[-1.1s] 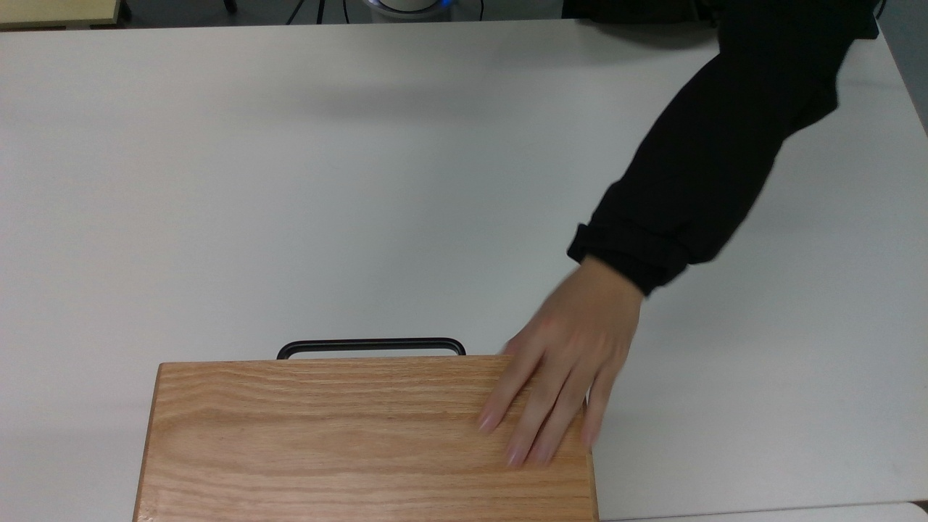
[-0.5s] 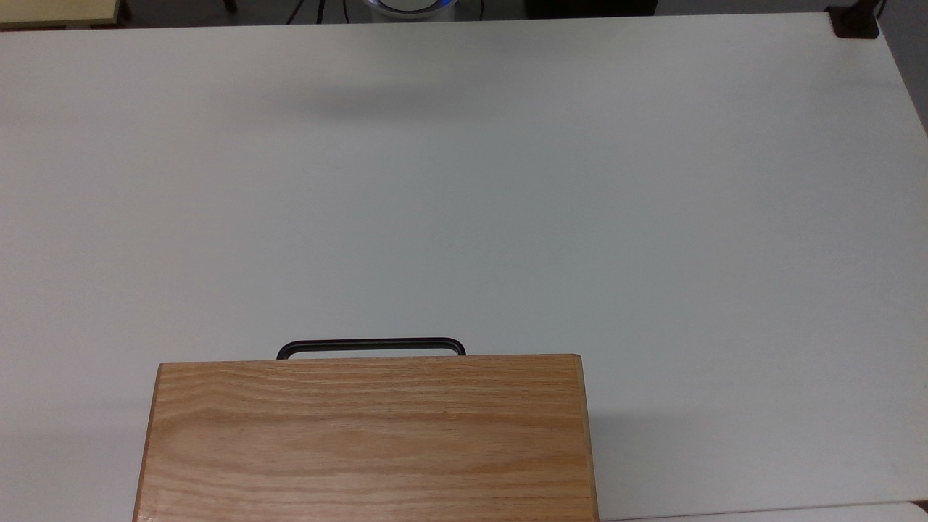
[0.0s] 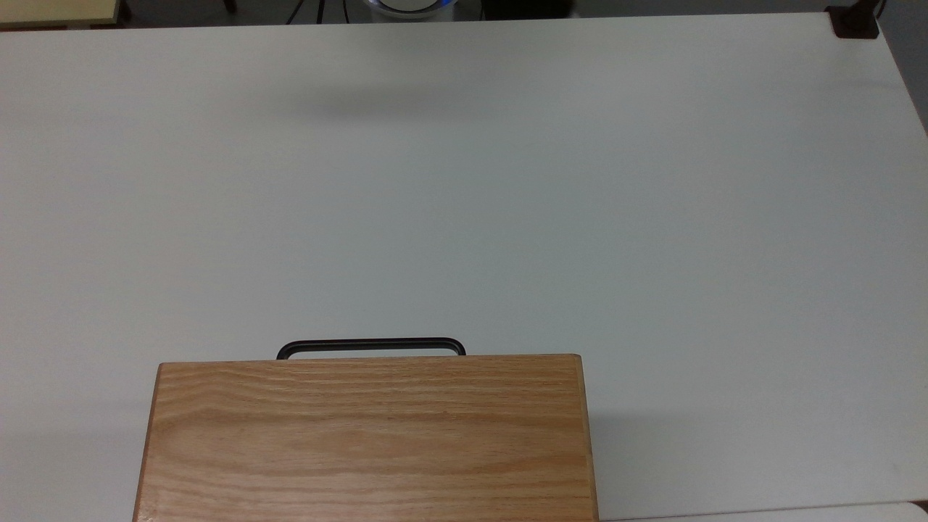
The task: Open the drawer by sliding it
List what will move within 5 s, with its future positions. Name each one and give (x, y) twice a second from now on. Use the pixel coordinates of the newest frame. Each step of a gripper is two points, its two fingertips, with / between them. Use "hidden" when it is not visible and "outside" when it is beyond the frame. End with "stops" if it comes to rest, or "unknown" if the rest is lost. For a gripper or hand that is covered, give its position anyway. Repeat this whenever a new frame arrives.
wooden drawer with black handle: (377, 506) (377, 506) (377, 506) (377, 506) (377, 506) (377, 506) (377, 502) (376, 487) (376, 417) (377, 308) (380, 244)
gripper: outside outside/(278, 2) (271, 93)/(327, 122) (383, 195)/(399, 236) (389, 267)/(393, 299) (356, 322)/(354, 349) (361, 347)/(360, 362) (357, 341)/(356, 348) (356, 273)/(356, 279) (363, 160)/(364, 166) (368, 109)/(371, 116)

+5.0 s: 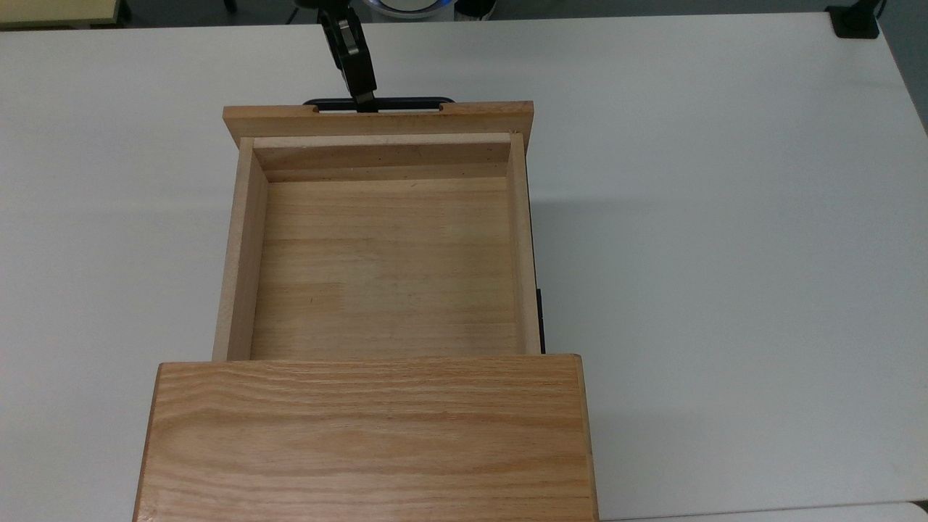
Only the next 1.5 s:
gripper: (367, 111)/(370, 117) (363, 61)/(389, 85) outside (317, 12)/(397, 17)

